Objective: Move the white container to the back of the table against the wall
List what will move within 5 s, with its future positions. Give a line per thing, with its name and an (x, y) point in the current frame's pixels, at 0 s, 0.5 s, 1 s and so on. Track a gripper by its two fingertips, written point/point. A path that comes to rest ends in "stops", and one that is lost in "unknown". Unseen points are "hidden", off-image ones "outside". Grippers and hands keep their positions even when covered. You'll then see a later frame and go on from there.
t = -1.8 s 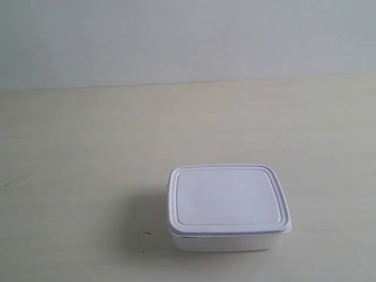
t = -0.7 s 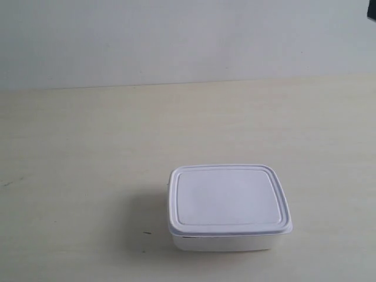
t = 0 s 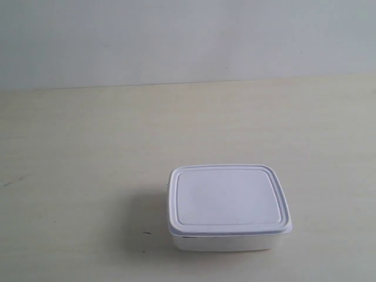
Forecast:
white lidded container: (229, 207) (229, 207) (229, 207) (229, 207) (229, 207) (229, 207) (229, 207) (230, 203) (231, 193) (233, 186) (233, 182)
robot's left gripper: outside outside outside (140, 253)/(141, 254) (185, 263)/(186, 264) (193, 259)/(194, 259) (197, 261)/(198, 262) (205, 244)/(206, 244) (204, 237)/(205, 238) (202, 225)/(203, 225) (201, 217)/(202, 218)
robot's right gripper: outside outside (325, 55)/(327, 54) outside (307, 274)/(308, 273) (278, 256)/(279, 256) (268, 261)/(269, 261) (257, 252)/(258, 252) (266, 229)/(267, 229) (267, 221)/(268, 221) (264, 220)/(265, 221)

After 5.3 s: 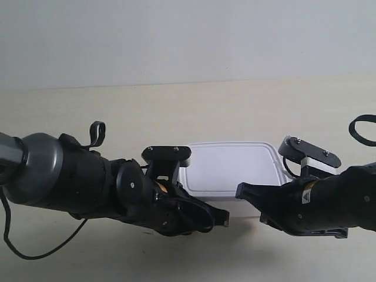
white lidded container: (233, 180) (232, 167) (232, 154) (231, 146) (228, 135) (224, 126) (223, 115) (222, 105) (219, 99) (217, 97) (215, 96)
robot's left gripper: (200, 222)/(201, 223) (207, 204)/(208, 204) (205, 183)/(206, 183) (213, 175)/(213, 175) (204, 162)/(205, 162) (207, 147)/(208, 147) (206, 141)/(207, 141) (216, 130)/(216, 130) (213, 124)/(213, 124) (209, 129)/(210, 129) (164, 126)/(165, 126)
robot's right gripper: (262, 218)/(263, 218) (257, 202)/(258, 203) (260, 180)/(261, 181) (253, 174)/(254, 174) (252, 160)/(253, 160) (244, 152)/(245, 153) (240, 139)/(241, 139) (237, 123)/(238, 123) (233, 118)/(234, 118) (232, 118)/(232, 118) (226, 113)/(227, 114)

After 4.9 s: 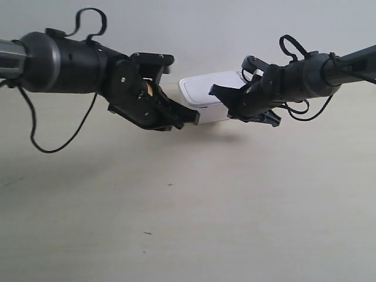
white lidded container: (216, 96) (213, 93) (211, 89) (209, 86) stops
robot's left gripper: (172, 127)/(173, 127) (126, 117)/(127, 118) (41, 92)/(42, 93) (20, 98)/(21, 98) (15, 100)/(16, 101) outside outside outside outside outside outside
robot's right gripper: (230, 115)/(230, 116) (212, 103)/(212, 104) (210, 101)/(210, 101) (206, 96)/(207, 97) (209, 104)/(210, 104) (213, 100)/(214, 101) (214, 102)/(214, 102) (213, 96)/(213, 97) (220, 100)/(221, 100) (269, 73)/(269, 73) (319, 32)/(319, 33)

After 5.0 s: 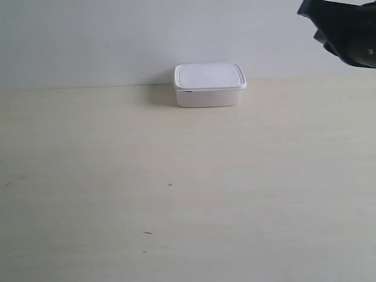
robot's right gripper: (319, 32)/(319, 33) outside outside outside (361, 213)/(362, 214) (360, 215)/(361, 215) (361, 214)/(362, 214) outside outside outside outside

